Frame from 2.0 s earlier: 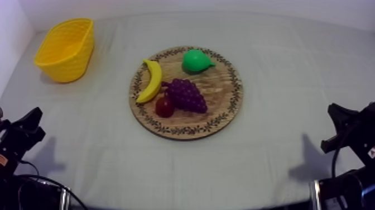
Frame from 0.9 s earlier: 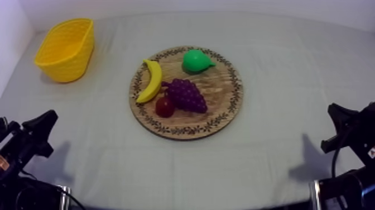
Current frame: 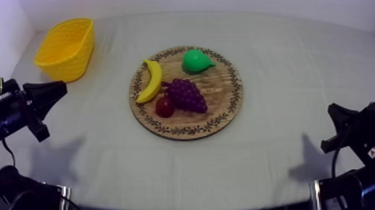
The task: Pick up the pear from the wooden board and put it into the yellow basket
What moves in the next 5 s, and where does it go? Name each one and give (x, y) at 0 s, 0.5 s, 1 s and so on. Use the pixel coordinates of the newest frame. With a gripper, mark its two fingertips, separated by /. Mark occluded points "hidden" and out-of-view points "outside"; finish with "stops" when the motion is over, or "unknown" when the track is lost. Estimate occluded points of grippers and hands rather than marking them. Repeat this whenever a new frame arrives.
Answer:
robot's left gripper: (68, 89)/(68, 89) (98, 64)/(98, 64) (126, 46)/(127, 46) (161, 21)/(162, 21) (185, 13)/(186, 13) (191, 16)/(192, 16) (179, 23)/(180, 25) (171, 16)/(180, 27) (173, 31)/(191, 52) (179, 47)/(197, 70) (186, 56)/(204, 77)

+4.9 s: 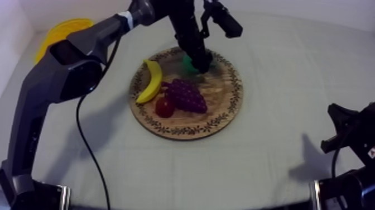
green toy pear: (197, 61) (199, 61) (201, 61) (204, 39) (173, 13) (117, 14) (62, 15) (48, 21) (58, 26) (60, 51) hidden
robot's left gripper: (186, 54)/(204, 75) (186, 58)/(201, 75) (191, 57)/(205, 73) (190, 33)/(207, 52) (158, 12)/(176, 30) (103, 14)/(121, 25) (51, 19)/(69, 25) (37, 25)/(55, 28) (49, 32)/(66, 34) (55, 46)/(76, 45) (54, 40)/(70, 39)

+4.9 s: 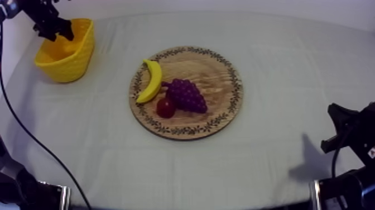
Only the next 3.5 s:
robot's left gripper: (54, 43)/(73, 42) (54, 29)/(62, 29) (50, 24)/(51, 24) (48, 43)/(49, 43) (43, 86)/(43, 86) (46, 115)/(46, 115) (41, 117)/(41, 117) (41, 117)/(41, 117)

